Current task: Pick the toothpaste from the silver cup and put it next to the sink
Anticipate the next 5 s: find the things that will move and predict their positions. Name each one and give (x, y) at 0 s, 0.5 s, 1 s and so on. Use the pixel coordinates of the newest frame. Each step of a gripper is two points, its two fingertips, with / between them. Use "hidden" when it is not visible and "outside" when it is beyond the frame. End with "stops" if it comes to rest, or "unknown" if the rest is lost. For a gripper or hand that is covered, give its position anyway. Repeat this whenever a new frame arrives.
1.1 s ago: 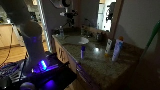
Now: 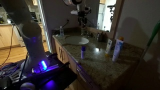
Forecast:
dark toothpaste tube with white cap: (101, 37) (101, 37) (101, 37) (101, 37) (101, 37) (101, 37) (101, 37) (101, 37) (101, 36) (101, 36) (101, 32)
gripper: (85, 27)/(80, 26) (90, 30)/(84, 29) (94, 30)/(89, 28) (100, 31)/(94, 29) (103, 30)/(97, 28) (104, 33)/(98, 31) (104, 33)/(99, 32) (105, 33)/(100, 32) (103, 33)/(101, 32) (101, 33)/(101, 33) (102, 27)/(102, 27)

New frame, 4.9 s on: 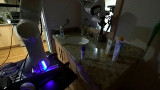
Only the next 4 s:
dark toothpaste tube with white cap: (101, 32) (103, 28) (104, 23) (104, 31) (106, 34) (106, 36) (107, 39) stops
gripper: (102, 29)/(102, 29) (103, 17)/(103, 17) (106, 18)/(106, 18) (105, 27)/(105, 27) (107, 30)/(107, 30) (106, 33)/(106, 32) (107, 36)/(107, 36) (108, 37)/(107, 37) (110, 34)/(107, 32)

